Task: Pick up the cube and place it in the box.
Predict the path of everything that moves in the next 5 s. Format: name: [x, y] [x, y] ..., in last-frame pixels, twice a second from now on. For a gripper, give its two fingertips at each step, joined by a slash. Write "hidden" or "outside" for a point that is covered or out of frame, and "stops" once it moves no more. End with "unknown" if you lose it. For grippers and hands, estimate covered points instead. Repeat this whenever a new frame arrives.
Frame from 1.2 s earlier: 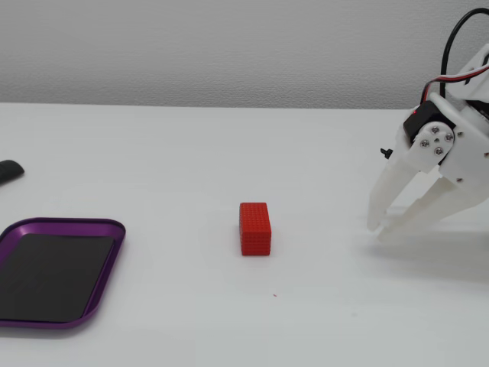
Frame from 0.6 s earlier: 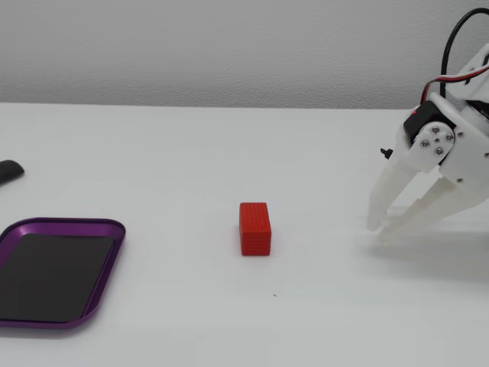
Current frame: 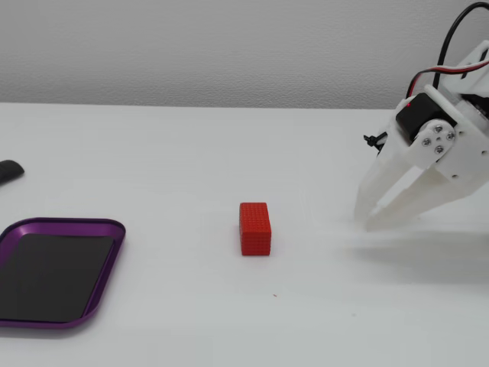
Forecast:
red block: [255, 229] [255, 229] [255, 229] [255, 229] [267, 227] [231, 173] [145, 176] [50, 196] [20, 230] [7, 266] [2, 281]
white robot gripper: [358, 219]/[367, 229] [314, 153]/[352, 169] [243, 189]/[321, 205] [212, 227]/[288, 240] [243, 236]/[287, 241] [207, 180]/[243, 193] [119, 180]/[158, 197] [22, 197]/[66, 217] outside outside outside

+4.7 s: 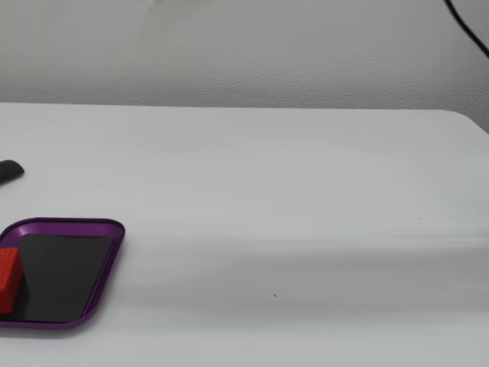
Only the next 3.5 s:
white robot gripper: outside outside [315, 181]/[362, 213] [331, 198]/[367, 224] [358, 226]/[374, 244] [367, 234]/[377, 250] [369, 237]/[377, 254] [370, 238]/[377, 255]

